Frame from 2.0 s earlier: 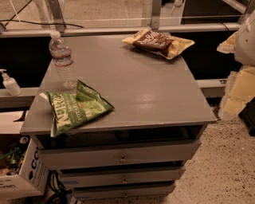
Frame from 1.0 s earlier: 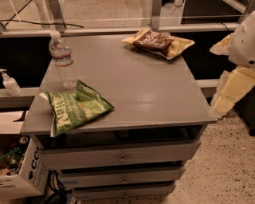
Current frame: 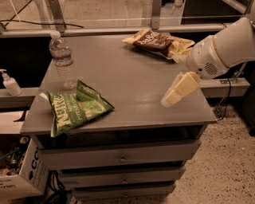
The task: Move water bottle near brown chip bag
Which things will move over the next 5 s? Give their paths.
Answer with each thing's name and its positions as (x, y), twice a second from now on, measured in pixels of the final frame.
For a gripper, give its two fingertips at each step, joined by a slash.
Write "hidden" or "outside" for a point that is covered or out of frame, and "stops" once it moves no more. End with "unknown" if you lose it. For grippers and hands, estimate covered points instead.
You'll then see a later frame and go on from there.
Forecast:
green chip bag: (76, 108) (76, 108) (76, 108) (76, 108) (76, 108) (76, 108) (76, 108) (75, 108) (75, 109) (71, 113) (71, 113)
robot gripper with yellow fingers: (164, 104)/(173, 57) (156, 98)/(167, 55) (155, 99)/(167, 56) (144, 98)/(159, 57) (135, 90)/(152, 53) (123, 80)/(142, 44) (107, 72)/(130, 39) (90, 74)/(115, 41) (77, 79)/(103, 45) (69, 83)/(96, 47) (70, 85)/(96, 48)

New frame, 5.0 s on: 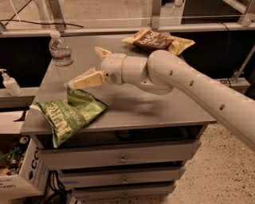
clear plastic water bottle: (63, 61) (63, 61) (63, 61) (63, 61) (62, 60) (66, 60) (71, 58) (76, 52) (78, 50) (82, 54) (93, 58)
green chip bag: (71, 113) (69, 111) (68, 108) (65, 104) (58, 97) (55, 96) (54, 93) (57, 89) (60, 88) (64, 90) (73, 92)
robot gripper with yellow fingers: (70, 85)/(96, 48) (64, 84)/(90, 47) (57, 82)/(84, 46) (52, 79)/(76, 48) (49, 71)/(66, 55) (55, 69)/(68, 56) (60, 66)/(73, 54) (63, 60)/(78, 49) (65, 59)/(80, 47) (71, 63)/(84, 50) (83, 68)/(96, 53)

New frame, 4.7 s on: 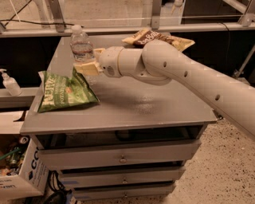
clear plastic water bottle: (84, 56) (97, 59) (113, 58) (129, 54) (134, 53) (135, 51) (136, 48) (138, 44) (140, 40) (142, 40) (143, 41)
green chip bag: (67, 91) (76, 92) (92, 89) (107, 84) (112, 82) (113, 81) (116, 76) (117, 71) (118, 66) (119, 63) (119, 63)
robot gripper with yellow fingers: (74, 66)/(87, 51) (87, 68)/(100, 54) (103, 67)/(116, 53) (119, 63)/(133, 50) (124, 62)/(138, 49) (125, 60)/(139, 47) (126, 55)/(140, 44) (128, 51)/(142, 40) (130, 47)/(145, 37) (132, 46)/(147, 37) (133, 47)/(148, 38)

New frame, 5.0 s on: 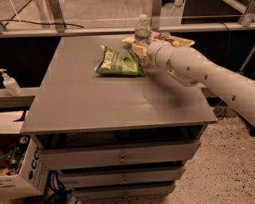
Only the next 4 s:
robot gripper with yellow fingers: (133, 47)/(148, 38) (132, 46)/(147, 38) (131, 46)/(147, 37) (129, 47)/(151, 36) (122, 54)/(159, 34) (127, 57)/(165, 35) (140, 60)/(178, 36) (151, 63)/(187, 37) (151, 63)/(187, 37)

